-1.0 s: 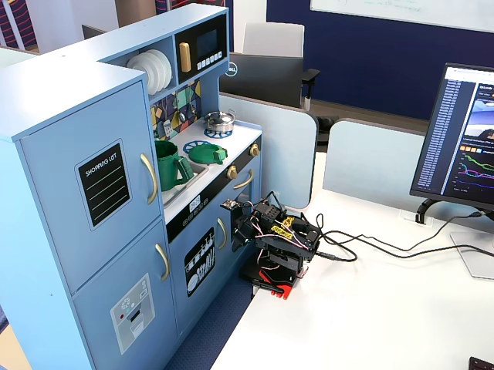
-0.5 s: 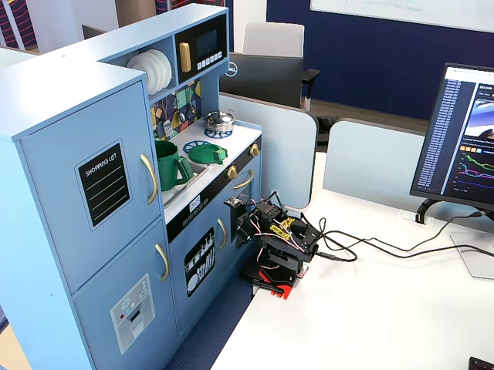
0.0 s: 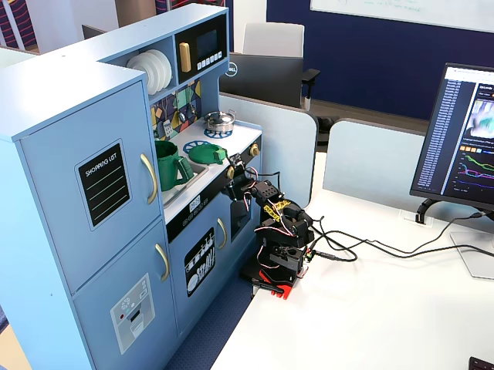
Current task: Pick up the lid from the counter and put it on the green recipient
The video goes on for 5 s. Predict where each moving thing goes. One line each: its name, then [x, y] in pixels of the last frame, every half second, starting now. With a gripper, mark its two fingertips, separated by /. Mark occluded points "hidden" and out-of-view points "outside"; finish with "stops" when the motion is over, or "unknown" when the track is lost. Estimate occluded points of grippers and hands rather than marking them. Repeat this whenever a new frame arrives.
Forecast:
green lid: [208, 154] [208, 154] [208, 154] [208, 154] [208, 154] [201, 147] [178, 133] [165, 140] [163, 144] stops
black robot gripper: [221, 191]/[222, 190] [209, 173]/[211, 171] [209, 162]/[214, 160] [207, 158]/[218, 152] [208, 156]/[219, 150] [206, 148]/[210, 145] [185, 133]/[190, 130] [172, 140]/[177, 136] [170, 143]/[175, 139] [169, 146]/[176, 141] [169, 154]/[183, 143]

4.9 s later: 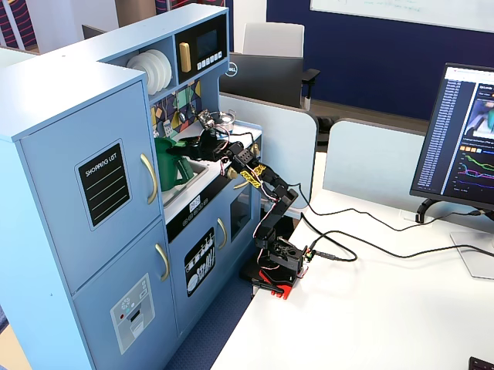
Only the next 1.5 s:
black robot gripper: [166, 151]/[180, 140] [183, 165]/[197, 153] [211, 222]/[217, 217] [226, 250]/[228, 248]

